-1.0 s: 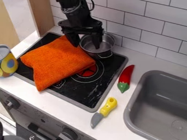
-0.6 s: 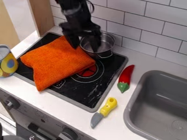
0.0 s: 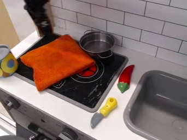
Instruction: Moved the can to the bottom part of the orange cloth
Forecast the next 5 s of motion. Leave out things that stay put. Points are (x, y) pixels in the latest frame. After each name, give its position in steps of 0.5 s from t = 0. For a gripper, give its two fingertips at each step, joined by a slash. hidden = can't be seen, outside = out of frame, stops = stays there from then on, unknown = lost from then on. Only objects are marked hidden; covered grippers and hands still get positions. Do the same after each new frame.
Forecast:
yellow pineapple can: (3, 61) (3, 61) (3, 61) (3, 61) (3, 61) (3, 61) (6, 62) (11, 64) (15, 67) (19, 72) (24, 75)
black robot gripper: (48, 29)/(48, 36) (13, 19)/(12, 30) (1, 16)/(0, 27) outside outside outside outside (3, 61)/(0, 74) (7, 64)/(0, 78) (12, 69)/(3, 84) (17, 72)/(8, 87)

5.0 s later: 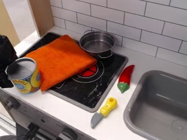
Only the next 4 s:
yellow pineapple can: (24, 75) (33, 78) (38, 83) (44, 87) (49, 89) (50, 87) (49, 91) stops
orange cloth: (59, 61) (61, 62) (63, 64) (65, 66) (66, 68) stops
black robot gripper: (17, 72)/(8, 87) (23, 74)/(16, 89) (27, 78)/(20, 95) (32, 83)/(26, 100) (37, 86)/(31, 103) (37, 77)/(31, 93) (31, 64)/(25, 79) (27, 50)/(23, 62) (24, 36)/(21, 46)

